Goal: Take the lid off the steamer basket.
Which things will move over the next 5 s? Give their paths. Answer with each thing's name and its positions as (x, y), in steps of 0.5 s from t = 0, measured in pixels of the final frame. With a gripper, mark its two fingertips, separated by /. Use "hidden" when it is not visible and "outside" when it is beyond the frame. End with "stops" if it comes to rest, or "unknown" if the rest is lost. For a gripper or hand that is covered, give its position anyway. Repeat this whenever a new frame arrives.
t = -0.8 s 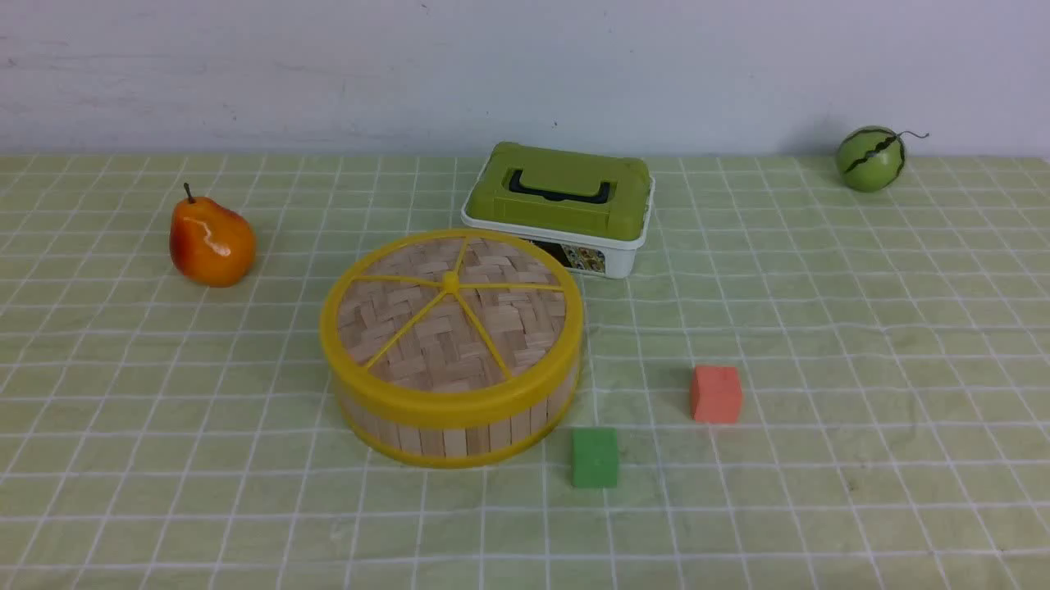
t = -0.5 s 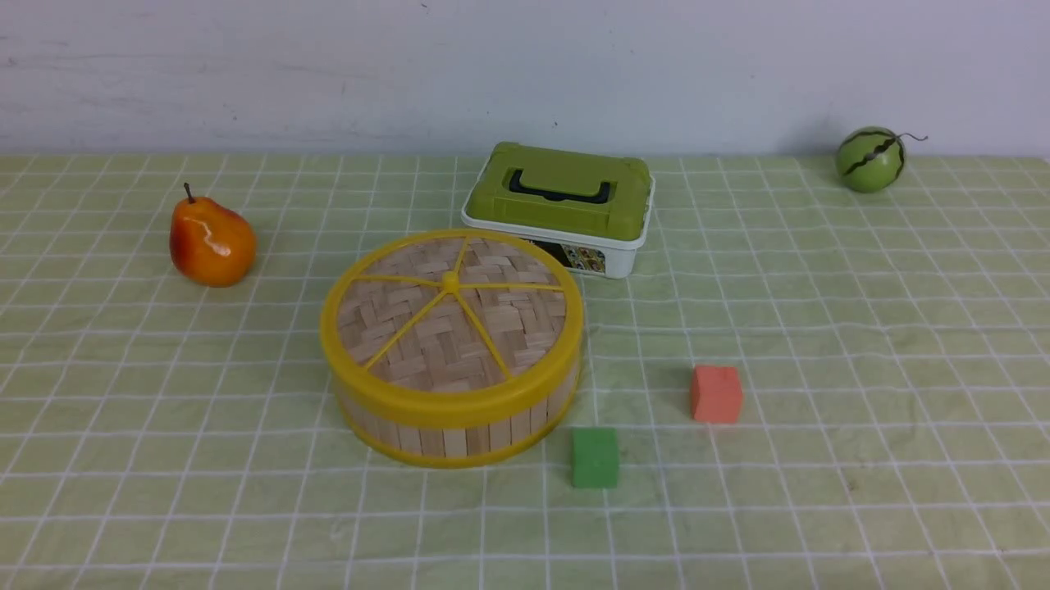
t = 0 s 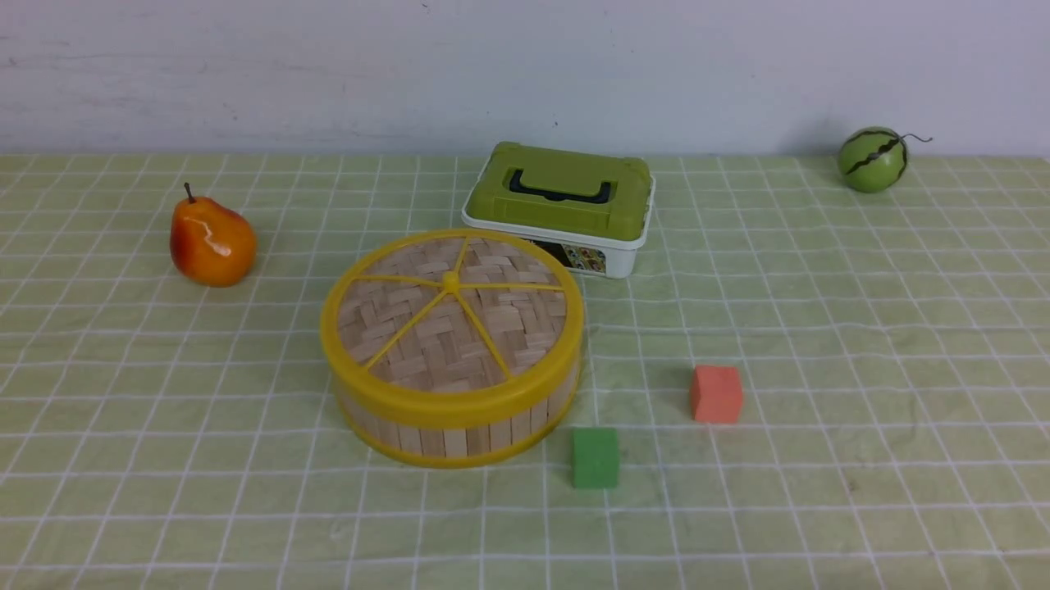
woven bamboo steamer lid with yellow rim: (451, 320) (451, 320) (451, 320) (451, 320) (451, 320) (451, 320) (451, 320) (451, 320) (225, 330) (126, 357) (182, 388)
robot's left gripper: outside outside outside outside (342, 194)/(342, 194) (424, 259)/(467, 267) (437, 283)/(464, 289) (444, 282)/(458, 286) (267, 114)/(287, 117) (87, 346)/(105, 341) (122, 279)/(160, 265)

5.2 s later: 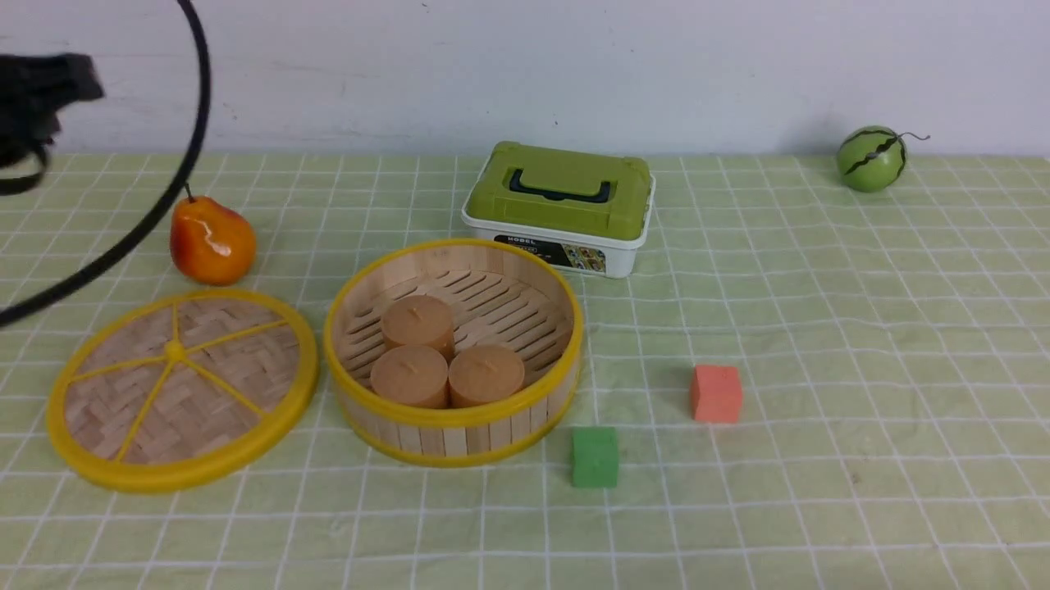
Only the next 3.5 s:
robot's left gripper: (33, 113)/(34, 113) outside outside outside stops

